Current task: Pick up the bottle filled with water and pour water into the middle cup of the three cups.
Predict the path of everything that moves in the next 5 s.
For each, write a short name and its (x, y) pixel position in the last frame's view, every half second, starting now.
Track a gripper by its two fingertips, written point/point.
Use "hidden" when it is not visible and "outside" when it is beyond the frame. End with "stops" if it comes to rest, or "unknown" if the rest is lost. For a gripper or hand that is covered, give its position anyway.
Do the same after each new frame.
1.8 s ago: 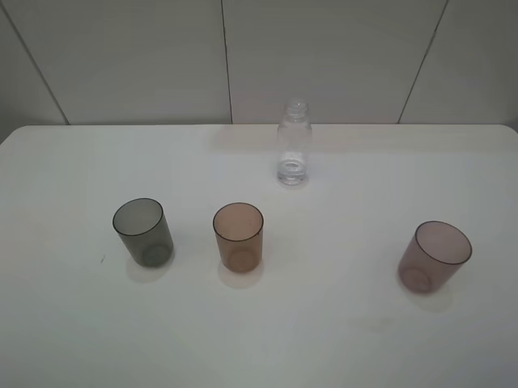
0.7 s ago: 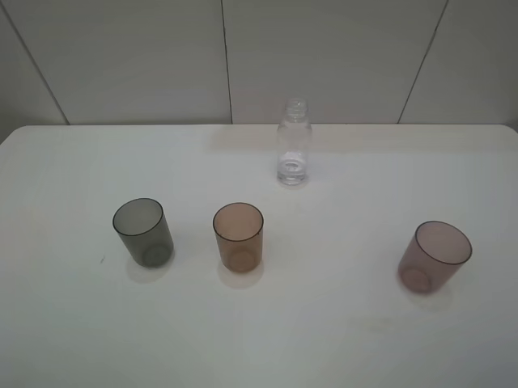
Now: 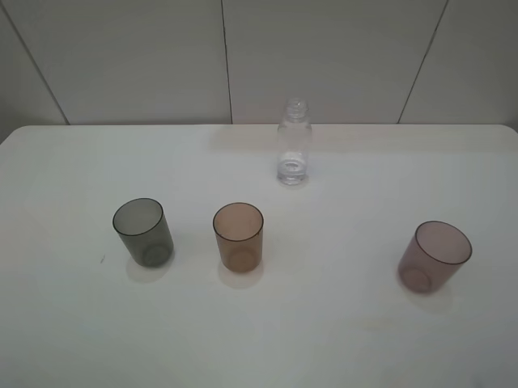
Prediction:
black robot gripper: outside outside (364, 110)/(406, 99) (318, 134)/(360, 119) (307, 151)/(350, 137) (288, 165)/(333, 151) (275, 160)/(322, 145) (270, 153)/(318, 137) (272, 149)/(319, 134) (271, 147)/(317, 133) (267, 145)/(312, 132)

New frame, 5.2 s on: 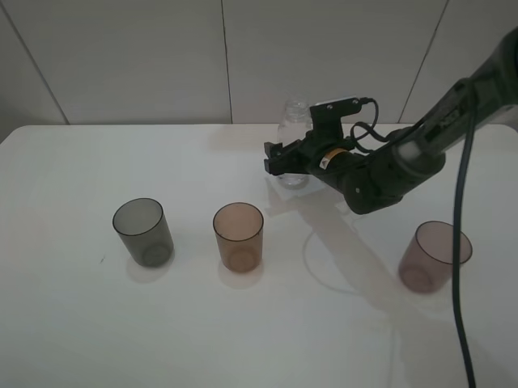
clear plastic bottle: (294, 143) (294, 143) (294, 143) (296, 129) (311, 135) (308, 155) (302, 168) (293, 175) (288, 161) (283, 166) (276, 145)
black robot gripper: (265, 145)/(311, 133) (269, 144)/(308, 133) (271, 142)/(306, 132) (271, 136)/(305, 116) (286, 155)/(311, 121) (286, 181)/(307, 143) (286, 193)/(302, 154) (281, 200)/(293, 159) (275, 188)/(289, 145) (271, 194)/(282, 149) (267, 171)/(275, 127)

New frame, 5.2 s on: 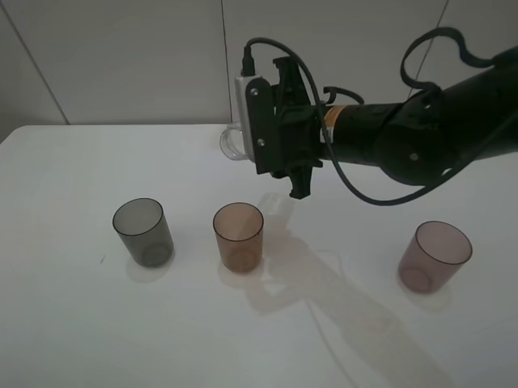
clear plastic bottle: (274, 134) (274, 144) (274, 132) (273, 139) (272, 146) (271, 144) (270, 143) (268, 141) (268, 138) stops
black robot gripper: (266, 160)/(274, 116) (267, 166)/(271, 121) (269, 151)/(272, 107) (268, 158)/(269, 115) (268, 164)/(266, 122) (268, 162)/(262, 120) (268, 159)/(257, 119) (267, 155)/(254, 118) (268, 151)/(253, 113) (268, 148)/(252, 111) (268, 147)/(251, 111)

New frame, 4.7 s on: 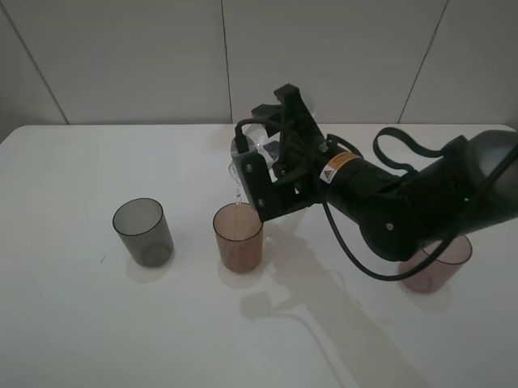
clear plastic bottle: (268, 137) (268, 135) (268, 134) (268, 132) (266, 128) (265, 126) (263, 129) (260, 135) (259, 142) (256, 148) (256, 148)
black robot gripper: (268, 148)/(252, 111) (269, 145)/(251, 111) (270, 144)/(250, 110) (271, 142)/(249, 109) (270, 138)/(245, 104) (270, 135)/(244, 101) (268, 138)/(242, 105) (266, 143)/(238, 111) (266, 148)/(235, 119) (264, 154)/(232, 127) (263, 153)/(232, 125)

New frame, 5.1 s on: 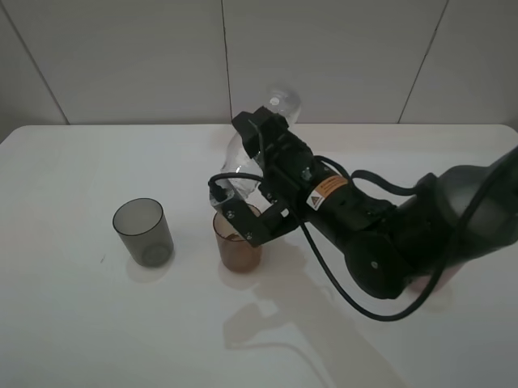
clear plastic bottle: (256, 146) (272, 124) (290, 97) (298, 111) (302, 132) (305, 142) (308, 149) (310, 153) stops
black robot gripper: (263, 151)/(233, 122) (269, 146)/(271, 103) (265, 115)/(294, 81) (270, 119)/(304, 100) (277, 139)/(310, 122) (276, 147)/(314, 126) (274, 152)/(319, 128) (281, 128)/(329, 107) (295, 82)/(342, 69) outside outside

